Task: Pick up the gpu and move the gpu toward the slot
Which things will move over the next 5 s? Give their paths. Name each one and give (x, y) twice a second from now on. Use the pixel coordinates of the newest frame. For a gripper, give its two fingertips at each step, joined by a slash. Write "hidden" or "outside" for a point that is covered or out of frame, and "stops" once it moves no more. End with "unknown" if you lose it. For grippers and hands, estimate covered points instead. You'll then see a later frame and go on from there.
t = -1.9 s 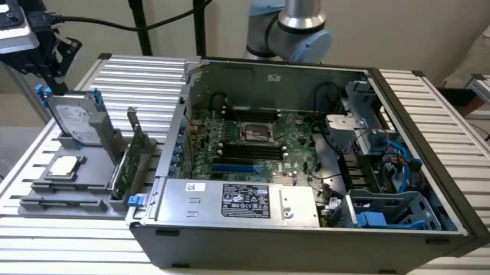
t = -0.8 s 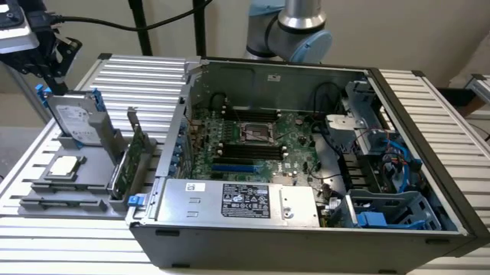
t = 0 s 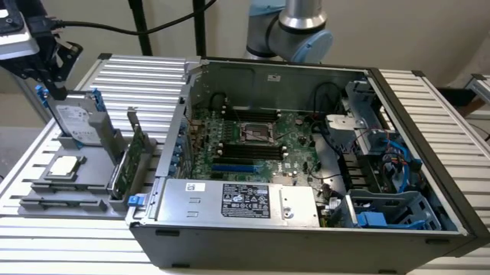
black two-finger gripper: (57, 100)/(64, 99) (64, 106)/(70, 105) (76, 112)/(83, 110) (90, 116)/(97, 115) (105, 121)/(111, 120) (103, 121)/(114, 121) (101, 122)/(118, 122) (96, 122)/(122, 122) (95, 123)/(124, 123) (96, 125)/(125, 125) (98, 129)/(126, 129)

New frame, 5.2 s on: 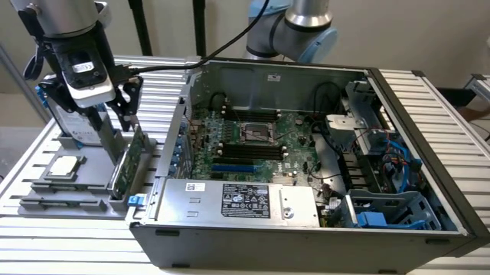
black two-finger gripper: (99, 130)/(126, 131) (100, 134)/(127, 134) (101, 137)/(128, 138) (102, 141)/(127, 141) (102, 144)/(128, 145) (103, 147)/(129, 148) (106, 150)/(131, 151) (109, 153)/(133, 154) (112, 156)/(135, 157) (114, 159)/(136, 160) (115, 161)/(137, 161)

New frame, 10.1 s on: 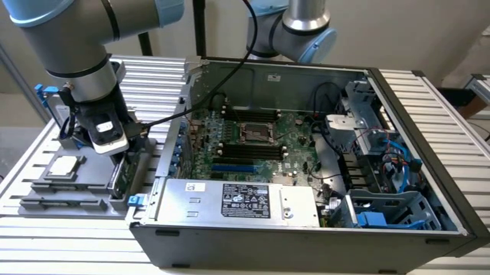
green graphics card: (127, 160) (127, 160) (127, 160) (127, 160) (127, 160) (126, 158) (125, 156) (123, 153) (121, 149) (119, 146) (118, 142)
black two-finger gripper: (121, 162)/(131, 162) (121, 162)/(131, 162) (121, 162)/(131, 162) (121, 162)/(131, 162) (121, 161)/(131, 161) (119, 160)/(130, 160) (118, 157)/(129, 157) (116, 154)/(127, 154) (114, 150)/(125, 150) (113, 145)/(124, 146) (111, 141)/(122, 142)

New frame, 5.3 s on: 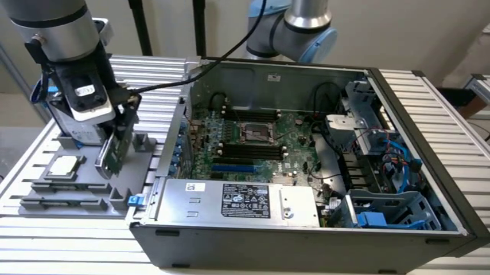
green graphics card: (116, 140) (114, 133) (113, 127) (121, 120) (130, 113) (138, 107) (149, 103) (162, 100) (176, 99) (191, 100) (207, 101)
black two-finger gripper: (109, 138)/(121, 139) (106, 131)/(118, 131) (106, 123)/(118, 123) (113, 113)/(126, 114) (121, 104)/(135, 105) (129, 95)/(143, 95) (141, 89)/(155, 90) (156, 87)/(170, 87) (171, 86)/(185, 86) (186, 87)/(200, 87) (202, 89)/(215, 89)

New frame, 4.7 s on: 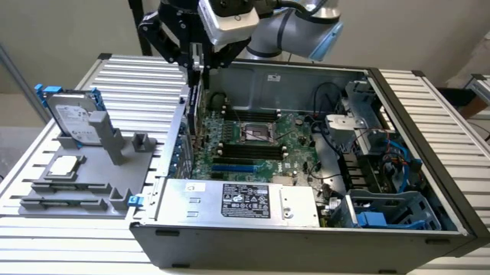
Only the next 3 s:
green graphics card: (197, 100) (213, 102) (229, 104) (244, 106) (257, 107) (263, 107) (267, 108)
black two-finger gripper: (192, 87)/(206, 88) (208, 89)/(222, 90) (224, 92)/(237, 93) (239, 95)/(252, 96) (252, 97)/(265, 98) (258, 97)/(271, 98) (261, 98)/(274, 99)

